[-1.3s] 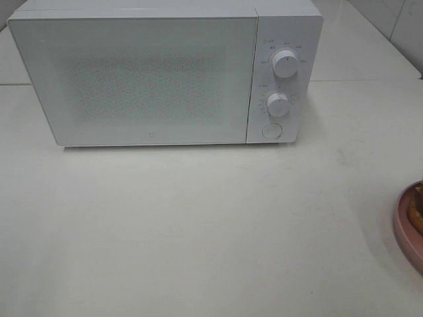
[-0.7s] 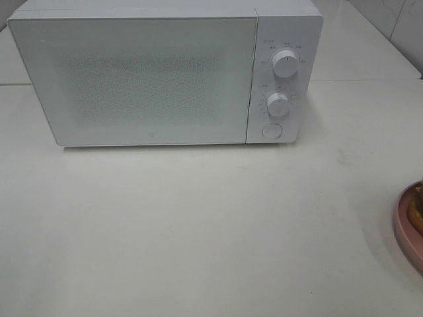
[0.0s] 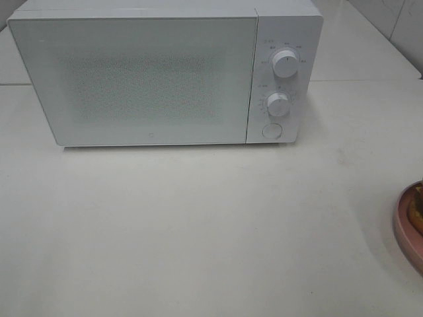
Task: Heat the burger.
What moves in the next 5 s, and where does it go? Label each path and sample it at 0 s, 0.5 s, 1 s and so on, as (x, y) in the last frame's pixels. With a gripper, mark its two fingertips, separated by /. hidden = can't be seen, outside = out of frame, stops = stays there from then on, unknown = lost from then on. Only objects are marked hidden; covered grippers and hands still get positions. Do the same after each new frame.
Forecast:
black robot gripper: outside outside outside (385, 71)/(390, 71) (342, 80)/(347, 80) (302, 92)/(307, 92) (278, 112)/(283, 113) (278, 125)/(282, 127) (280, 134)/(283, 138) (285, 136)/(286, 142) (284, 141)/(285, 146)

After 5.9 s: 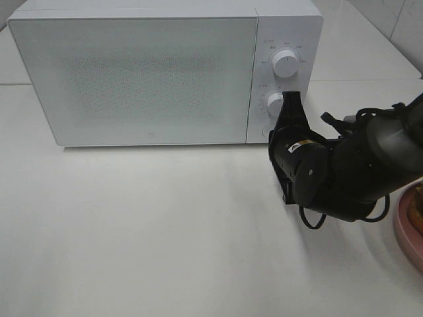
white microwave door: (141, 82) (141, 82) (141, 82) (141, 82) (141, 82) (141, 82) (123, 114) (86, 141) (69, 150) (63, 153) (63, 153)
black robot gripper: (274, 133)/(274, 138) (272, 130)/(272, 135) (271, 128)/(271, 133) (270, 128)/(270, 132) (269, 127)/(270, 132) (269, 125)/(270, 130) (268, 127)/(268, 131) (268, 127)/(268, 131) (269, 123)/(270, 128) (272, 130)/(275, 134) (277, 143)/(282, 145)

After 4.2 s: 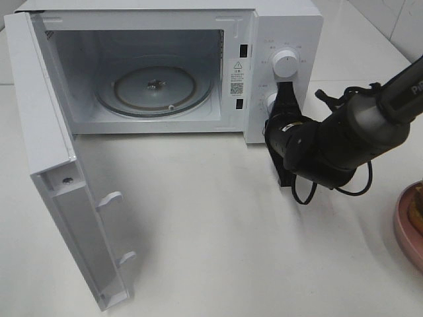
black robot gripper: (270, 122)/(270, 127) (274, 135)/(278, 138) (278, 149)/(285, 150) (283, 162)/(292, 162) (334, 198)/(362, 191) (380, 218)/(411, 207) (397, 254)/(422, 238) (393, 269)/(422, 251) (388, 280)/(421, 257) (390, 281)/(420, 260) (405, 273)/(419, 259)

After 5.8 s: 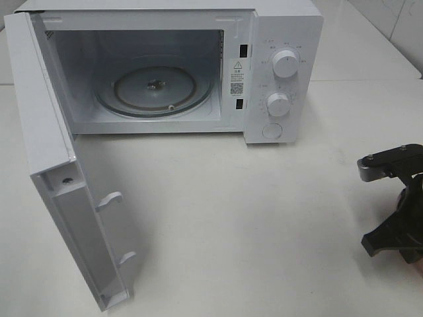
pink plate: (422, 229) (422, 222) (422, 211) (422, 204) (410, 203) (381, 202) (348, 196) (315, 190) (280, 186) (250, 181) (253, 170)
burger: hidden hidden (422, 173) (418, 163) (393, 161) (358, 163) (320, 165) (280, 168) (242, 169) (212, 166) (217, 160)
black robot gripper: (411, 260)/(418, 252) (410, 255)/(417, 247) (407, 244)/(414, 235) (402, 238)/(408, 228) (389, 234)/(394, 222) (372, 221)/(375, 208) (355, 201)/(357, 188) (334, 188)/(335, 175) (304, 183)/(304, 171) (278, 173)/(277, 162) (283, 157)/(280, 145)

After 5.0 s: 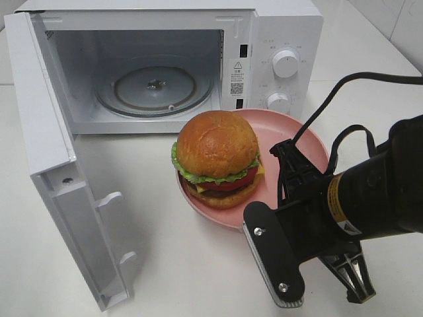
pink plate: (253, 170) (248, 170) (233, 162) (228, 154) (211, 132) (189, 123) (170, 117) (160, 111) (150, 97) (141, 83) (148, 84)
burger: (217, 159) (213, 159) (201, 150) (197, 143) (180, 123) (160, 113) (142, 108) (134, 100) (127, 83) (119, 67) (127, 67)
black robot gripper: (283, 156)/(280, 144) (284, 151)/(282, 139) (277, 142)/(275, 131) (271, 135)/(268, 124) (247, 114)/(244, 103) (221, 104)/(219, 94) (199, 98)/(197, 88) (184, 90)/(182, 81) (171, 78)/(170, 69) (161, 69)/(160, 60) (164, 73)/(163, 64)

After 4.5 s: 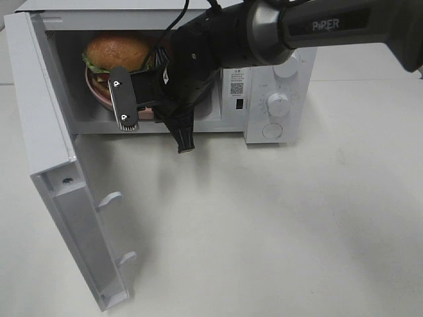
pink plate: (141, 83) (148, 84) (151, 83) stops
burger: (119, 67) (126, 67) (130, 66) stops
black robot gripper: (161, 69)/(160, 60) (164, 72)/(163, 64) (165, 77)/(163, 63) (163, 82)/(163, 60) (166, 118)/(169, 51) (178, 136)/(184, 48) (198, 154)/(214, 52) (215, 165)/(262, 60) (258, 178)/(308, 80) (303, 190)/(353, 101) (370, 197)/(397, 113)

